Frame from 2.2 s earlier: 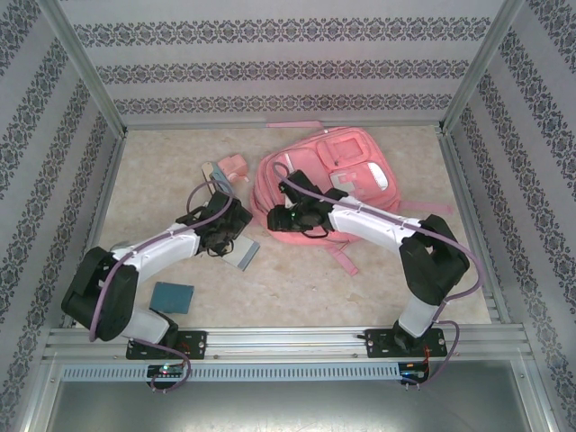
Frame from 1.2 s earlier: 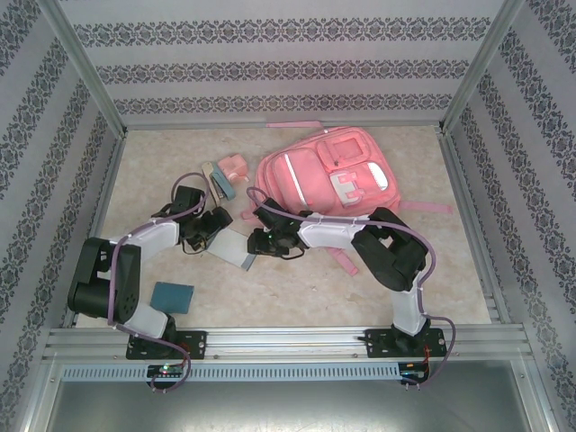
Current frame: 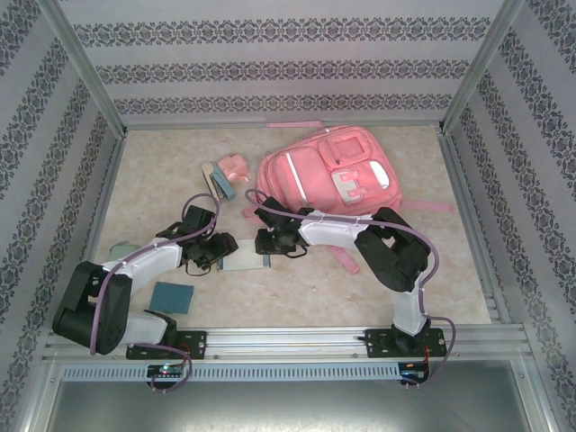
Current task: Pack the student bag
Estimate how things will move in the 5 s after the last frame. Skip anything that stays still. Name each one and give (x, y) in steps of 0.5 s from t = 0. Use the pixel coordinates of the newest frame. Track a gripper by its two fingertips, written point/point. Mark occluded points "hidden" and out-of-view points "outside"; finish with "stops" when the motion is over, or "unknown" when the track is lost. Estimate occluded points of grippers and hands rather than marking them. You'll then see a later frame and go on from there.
pink backpack: (329, 181) (329, 181) (329, 181) (329, 181) (329, 182) (327, 184) (326, 186) (323, 187) stops
white notebook: (244, 255) (249, 254) (250, 249) (247, 246) (245, 240) (243, 232) (241, 225) (264, 217) (294, 210) (312, 205) (314, 204)
robot's left gripper: (219, 258)/(234, 249) (226, 259)/(238, 249) (227, 259)/(237, 250) (236, 246)/(239, 243) (232, 237)/(235, 234) (229, 233)/(232, 231) (227, 229)/(230, 227) (237, 205)/(240, 202) (284, 176)/(286, 174) (325, 182)/(328, 179) (304, 194)/(325, 180)
robot's right gripper: (261, 249)/(270, 249) (264, 246)/(272, 246) (265, 245)/(273, 245) (258, 243)/(267, 243) (264, 224)/(280, 221) (275, 187)/(291, 183) (289, 192)/(289, 192) (305, 157)/(305, 157) (309, 153)/(309, 153) (315, 149)/(315, 149) (317, 148)/(317, 148)

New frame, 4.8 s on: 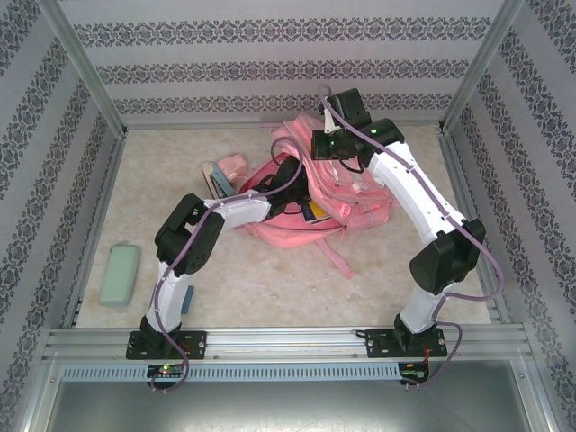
pale green case: (120, 274) (120, 274) (120, 274) (121, 274) (131, 269) (145, 260) (160, 251) (174, 246) (185, 245) (192, 246) (199, 247)
robot's left gripper: (317, 190)/(331, 178) (281, 194)/(305, 180) (197, 217)/(223, 198) (129, 246)/(150, 218) (115, 275)/(127, 244) (136, 256)/(143, 225) (154, 246)/(170, 218) (148, 254)/(169, 230) (160, 255)/(182, 231) (167, 249)/(196, 234) (180, 249)/(210, 237)
robot's right gripper: (316, 147)/(316, 147) (313, 154)/(314, 154) (301, 166)/(301, 166) (300, 166)/(300, 166) (300, 167)/(300, 167) (299, 168)/(299, 168) (295, 171)/(295, 171) stops

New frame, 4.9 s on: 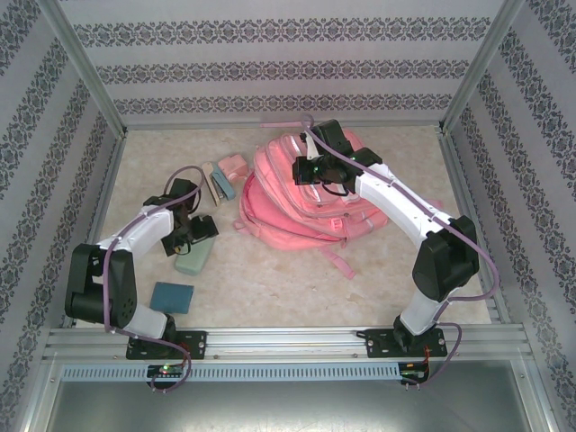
pink backpack: (312, 193) (312, 193) (312, 193) (312, 193) (313, 193) (314, 192) (316, 190) (322, 187) stops
pale green case: (198, 247) (203, 247) (211, 247) (211, 247) (216, 242) (245, 214) (275, 186) (280, 183) (277, 191) (282, 195) (290, 192)
robot's left gripper: (180, 248)/(210, 236) (185, 253)/(214, 241) (192, 253)/(221, 238) (193, 259)/(226, 256) (198, 263)/(222, 261) (219, 226)/(240, 222) (266, 201)/(285, 196) (268, 196)/(296, 189) (264, 188)/(292, 180) (265, 192)/(276, 188) (278, 187)/(289, 182)
robot's right gripper: (296, 173)/(296, 173) (295, 173)/(295, 173) (296, 175)/(296, 175) (295, 177)/(295, 177) (295, 177)/(295, 177) (304, 166)/(304, 166) (310, 160)/(310, 160) stops

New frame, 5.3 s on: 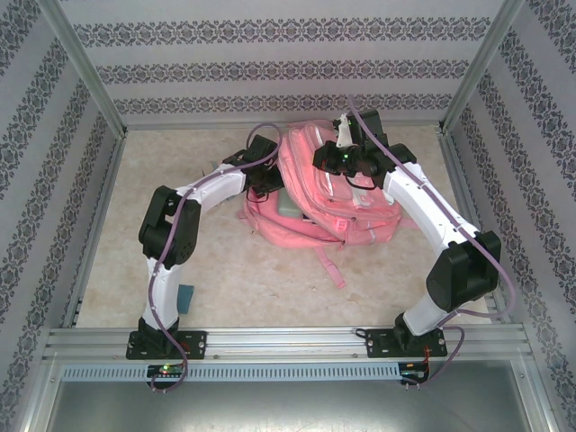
blue and beige stapler: (218, 183) (218, 183) (219, 183) (220, 184) (221, 189) (221, 193) (222, 195) (221, 194) (221, 192) (226, 182) (252, 186)
robot's left gripper: (272, 189)/(291, 180) (233, 176)/(249, 169) (206, 194)/(216, 189) (210, 193)/(216, 190) (211, 193)/(214, 192) (212, 190)/(212, 189) (228, 183)/(233, 181) (210, 203)/(219, 201) (213, 203)/(213, 202) (217, 190)/(218, 190) (259, 191)/(260, 191)

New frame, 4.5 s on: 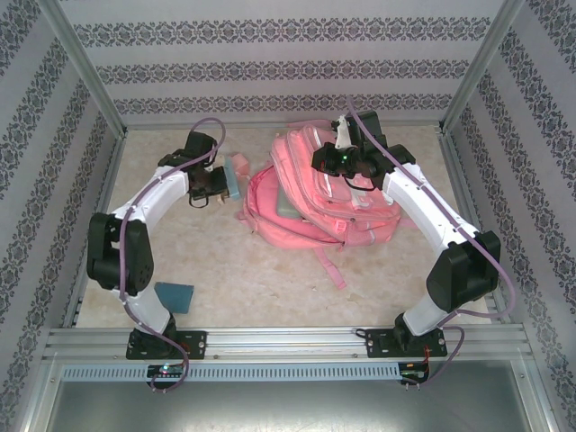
blue and beige stapler: (228, 180) (254, 186) (267, 190) (269, 192) (269, 193) (260, 196) stops
dark teal wallet: (172, 298) (172, 298) (172, 298) (172, 298) (172, 298) (172, 298) (172, 298) (173, 294) (187, 258) (230, 224) (280, 216)
robot's left gripper: (218, 189)/(219, 189) (260, 192)/(260, 192) (255, 199)/(256, 199) (255, 201)/(268, 200) (217, 206)/(248, 200) (166, 269)/(193, 247) (166, 307)/(182, 278) (174, 308)/(183, 287) (180, 271)/(188, 258) (230, 226)/(240, 218) (279, 219)/(291, 213)
robot's right gripper: (312, 163)/(312, 163) (312, 163)/(312, 163) (312, 163)/(312, 163) (312, 163)/(312, 163) (309, 164)/(309, 164) (298, 167)/(298, 167) (297, 170)/(297, 170) (297, 170)/(297, 170) (298, 169)/(298, 169) (308, 160)/(308, 160) (312, 154)/(312, 154)

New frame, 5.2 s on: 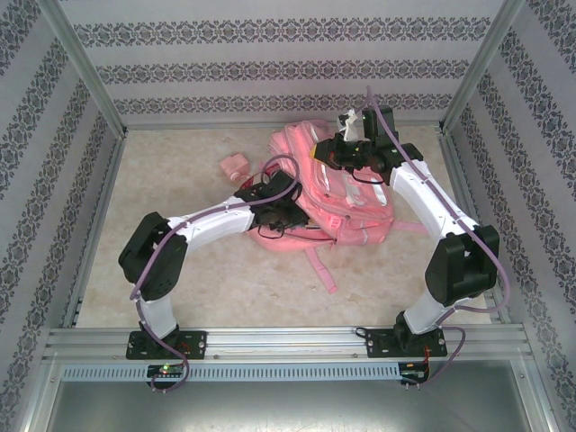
pale green case: (284, 197) (284, 197) (284, 197) (284, 197) (285, 197) (285, 200) (285, 202) (293, 199) (300, 196) stops
blue and beige stapler: (261, 195) (261, 195) (261, 195) (261, 195) (261, 196) (262, 200) (263, 203) (270, 202) (277, 200) stops
dark teal wallet: (295, 217) (305, 223) (307, 225) (308, 226) (310, 225) (312, 226) (314, 227) (321, 224) (328, 220) stops
robot's left gripper: (292, 222)/(304, 217) (291, 225)/(317, 217) (293, 221)/(302, 219) (293, 228)/(302, 227) (260, 212)/(273, 210) (229, 196)/(243, 193) (240, 207)/(241, 206) (261, 236)/(270, 234) (231, 202)/(256, 193) (224, 176)/(252, 167) (226, 171)/(251, 158)
robot's right gripper: (312, 154)/(312, 154) (312, 155)/(312, 155) (312, 155)/(312, 155) (313, 158)/(313, 158) (313, 157)/(313, 157) (313, 158)/(313, 158) (319, 158)/(319, 158) (331, 152)/(331, 152) stops

